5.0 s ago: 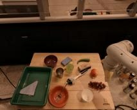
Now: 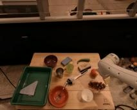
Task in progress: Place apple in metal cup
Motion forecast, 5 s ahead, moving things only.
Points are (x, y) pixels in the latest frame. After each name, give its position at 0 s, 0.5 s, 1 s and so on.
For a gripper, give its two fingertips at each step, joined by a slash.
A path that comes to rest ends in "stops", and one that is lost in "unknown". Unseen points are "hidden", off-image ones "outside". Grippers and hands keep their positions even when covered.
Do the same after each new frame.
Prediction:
red apple: (94, 73) (94, 73) (94, 73) (94, 73) (94, 73) (94, 73) (95, 74) (95, 74) (96, 75) (97, 75) (97, 76)
robot gripper: (96, 70)/(107, 85) (95, 70)/(106, 84) (95, 70)/(106, 84) (95, 70)/(106, 84) (93, 69)/(104, 82) (91, 68)/(102, 80) (91, 68)/(102, 79) (91, 68)/(101, 79) (92, 68)/(101, 78) (92, 69)/(100, 78) (92, 69)/(100, 77)

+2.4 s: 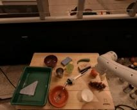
red apple: (94, 73) (95, 74) (95, 74) (96, 75) (97, 75) (97, 76) (97, 75) (97, 75) (97, 74) (101, 77) (100, 76)
robot gripper: (91, 68)/(102, 80) (91, 68)/(102, 79) (91, 68)/(101, 79) (92, 68)/(101, 78) (92, 69)/(101, 78) (92, 69)/(100, 77) (93, 69)/(101, 78) (93, 69)/(102, 79) (94, 70)/(103, 81) (94, 70)/(103, 83) (94, 70)/(104, 83)

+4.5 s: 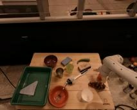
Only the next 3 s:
red apple: (101, 77) (100, 76) (97, 76) (99, 76) (99, 75) stops
robot gripper: (94, 70)/(103, 83) (94, 70)/(104, 83) (94, 70)/(105, 83) (94, 69)/(105, 81) (96, 72)/(102, 79) (95, 72)/(102, 79) (94, 73)/(100, 79)

